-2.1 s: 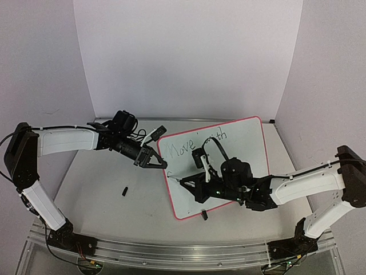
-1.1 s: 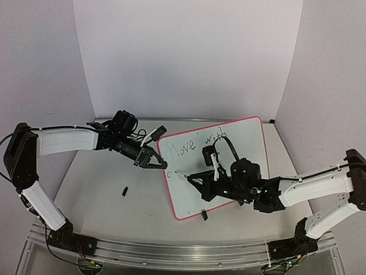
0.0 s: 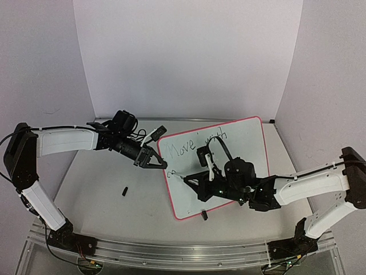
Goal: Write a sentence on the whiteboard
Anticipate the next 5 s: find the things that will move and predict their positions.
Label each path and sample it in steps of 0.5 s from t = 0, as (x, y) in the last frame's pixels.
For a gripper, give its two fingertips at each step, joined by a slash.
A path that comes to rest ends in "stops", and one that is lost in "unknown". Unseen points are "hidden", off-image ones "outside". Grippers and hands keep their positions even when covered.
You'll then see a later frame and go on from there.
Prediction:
white marker pen: (185, 179) (189, 178) (189, 177) (189, 176) (188, 174) (189, 178) (190, 178) (190, 175) (191, 174) (193, 177) (195, 178)
right gripper: (184, 180)/(186, 177) (187, 179)/(190, 176) (188, 178)/(190, 175) (188, 177)/(190, 174) (187, 176)/(189, 173) (188, 180)/(190, 176) (189, 180)/(191, 176) (188, 176)/(191, 173) (189, 175)/(192, 172) (192, 178)/(194, 174) (193, 180)/(196, 176)

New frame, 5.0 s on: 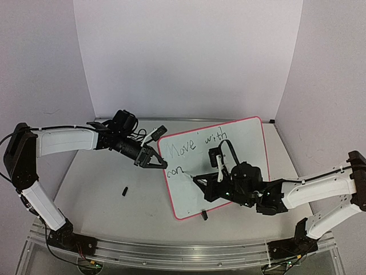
white marker pen: (195, 178) (201, 176) (205, 172) (203, 170) (201, 173) (201, 178) (200, 180) (200, 179) (199, 178) (200, 175) (205, 172)
right gripper: (193, 180)/(196, 176) (198, 178)/(201, 174) (203, 173)/(206, 169) (201, 171)/(204, 167) (199, 175)/(202, 171) (199, 180)/(201, 176) (198, 182)/(200, 179) (198, 181)/(200, 178) (197, 180)/(199, 176) (198, 177)/(201, 174) (202, 174)/(205, 171)

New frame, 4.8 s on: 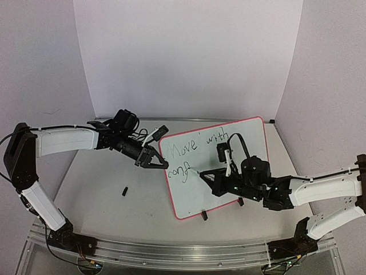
white marker pen: (202, 174) (208, 171) (207, 172) (206, 172) (208, 175) (206, 173) (203, 169) (202, 169) (203, 167) (211, 165) (217, 167)
right gripper: (200, 175)/(202, 172) (205, 172)/(208, 169) (205, 173)/(208, 170) (204, 174)/(206, 171) (206, 176)/(209, 173) (205, 174)/(207, 171) (201, 171)/(204, 167) (200, 171)/(203, 167) (201, 169)/(204, 166) (210, 167)/(212, 163) (215, 169)/(217, 165)

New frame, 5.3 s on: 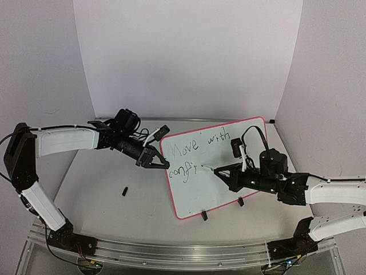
white marker pen: (216, 171) (213, 171) (213, 172) (216, 172) (217, 163) (215, 163) (218, 172) (222, 173) (223, 170) (222, 170) (220, 165)
right gripper: (214, 172)/(216, 168) (211, 172)/(213, 168) (212, 174)/(214, 170) (214, 174)/(217, 170) (215, 165)/(217, 162) (213, 165)/(216, 162) (216, 173)/(219, 170) (219, 175)/(222, 171) (221, 172)/(223, 169) (220, 171)/(223, 168) (219, 166)/(221, 163)

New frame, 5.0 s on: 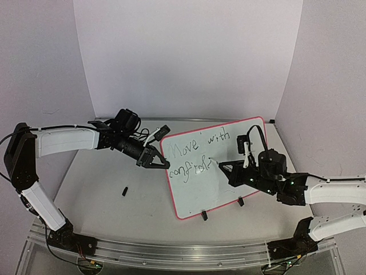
white marker pen: (220, 164) (221, 168) (223, 173) (224, 173) (228, 172) (229, 169) (227, 166) (227, 169) (226, 168) (227, 166) (231, 167)
right gripper: (218, 166)/(221, 163) (219, 169)/(222, 166) (221, 175)/(223, 171) (222, 175)/(225, 171) (227, 173)/(229, 170) (227, 171)/(230, 167) (224, 168)/(227, 165) (225, 170)/(227, 167) (223, 169)/(226, 166) (224, 167)/(227, 164) (229, 168)/(231, 164)

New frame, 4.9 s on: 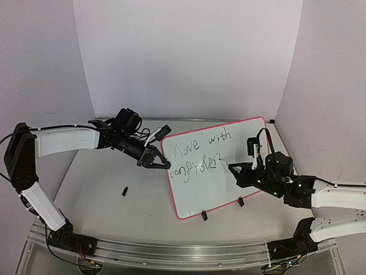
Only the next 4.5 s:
right gripper: (228, 167)/(230, 164) (231, 171)/(233, 167) (231, 167)/(233, 163) (231, 166)/(233, 162) (229, 169)/(232, 166) (234, 170)/(236, 167) (234, 167)/(236, 164) (233, 167)/(236, 163) (234, 168)/(237, 165) (235, 171)/(237, 167)

